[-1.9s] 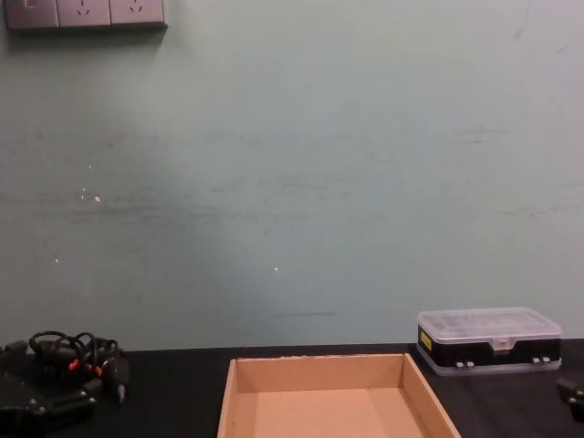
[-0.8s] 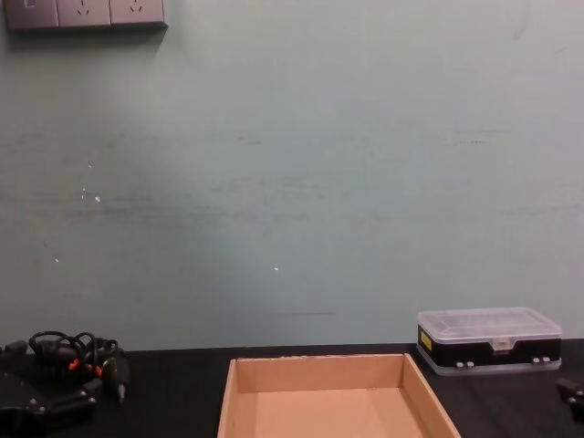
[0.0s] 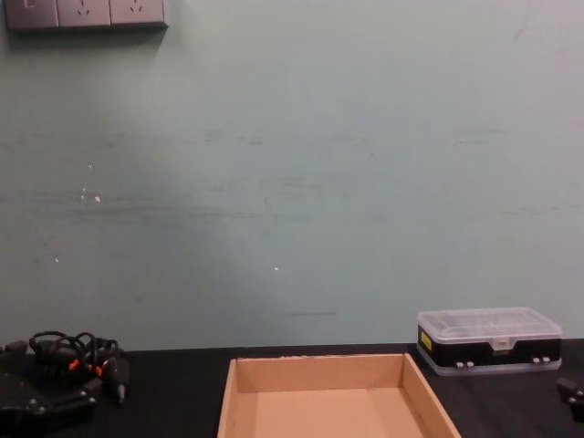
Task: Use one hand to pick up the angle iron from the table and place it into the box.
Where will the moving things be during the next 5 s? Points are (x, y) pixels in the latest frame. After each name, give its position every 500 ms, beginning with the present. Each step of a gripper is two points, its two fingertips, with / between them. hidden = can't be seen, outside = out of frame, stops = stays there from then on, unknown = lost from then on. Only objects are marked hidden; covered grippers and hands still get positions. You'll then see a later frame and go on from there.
robot's right gripper: (566, 390)/outside (567, 381)/outside (559, 357)/outside (502, 372)/(551, 339) (440, 423)/(498, 404) outside outside outside outside outside outside

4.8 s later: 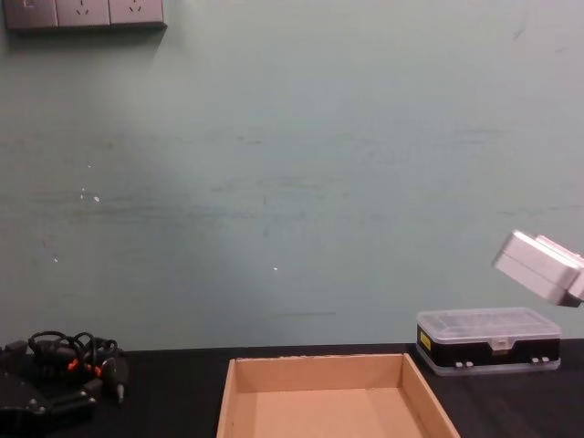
metal angle bracket: hidden hidden hidden (464, 417) (422, 356) (404, 374) (397, 408) (393, 423) (387, 436) stops
robot's right gripper: outside outside outside (473, 394)/(479, 390) (416, 332)/(422, 329) (397, 362)/(402, 359) (386, 402)/(391, 399) (385, 410)/(391, 406) (378, 392)/(405, 374) (395, 353)/(441, 319) outside/(451, 390)

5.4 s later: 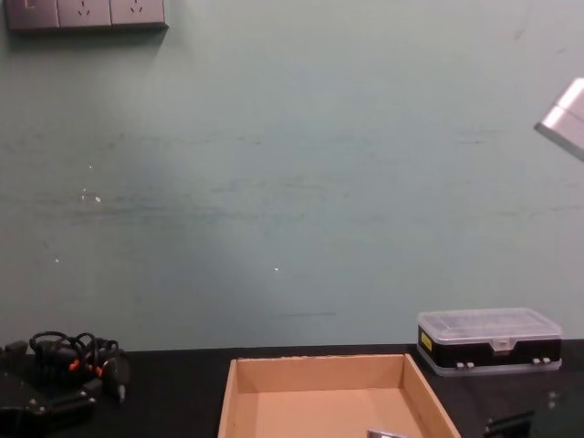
robot's right gripper: outside outside outside outside outside outside outside outside outside outside/(386, 415) (378, 352)/(394, 329)

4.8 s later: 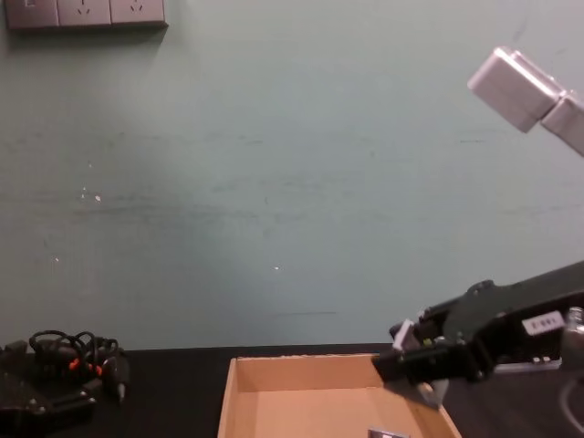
metal angle bracket: (414, 368) (392, 361) (386, 369) (385, 383) (384, 402) (384, 412) stops
robot's right gripper: (382, 367)/(397, 340) (363, 351)/(381, 331) (356, 373)/(375, 354) (353, 378)/(373, 361) (349, 385)/(378, 361) (352, 360)/(396, 325) (365, 336)/(409, 295) (305, 436)/(354, 377) outside outside outside

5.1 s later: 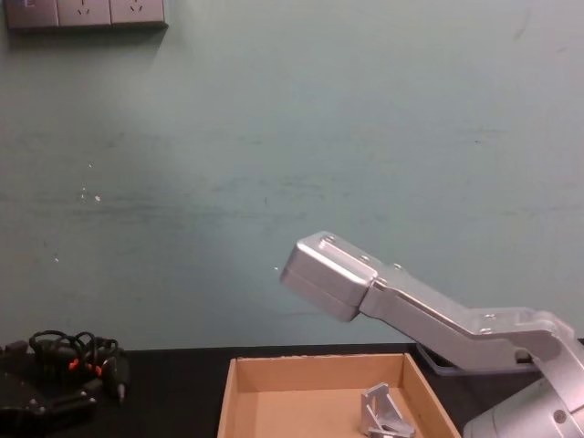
metal angle bracket: hidden hidden hidden (344, 346) (335, 311) (311, 335) (290, 373) (295, 396) (299, 418) (296, 435) (295, 436)
robot's right gripper: outside outside outside (323, 410)/(327, 404) (326, 292)/(331, 288) (297, 325)/(301, 321) (276, 364)/(280, 361) (279, 392)/(284, 389) (285, 409)/(289, 405) (277, 417)/(294, 402) (291, 363)/(337, 334)

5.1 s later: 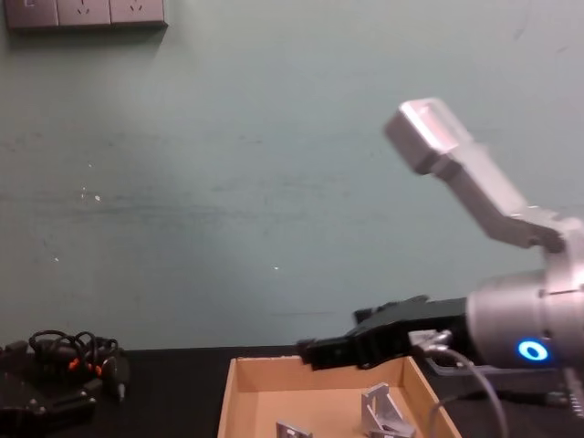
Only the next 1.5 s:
robot's right gripper: (304, 353)/(357, 322) (426, 335)/(492, 294) (532, 357)/outside (530, 358)/outside

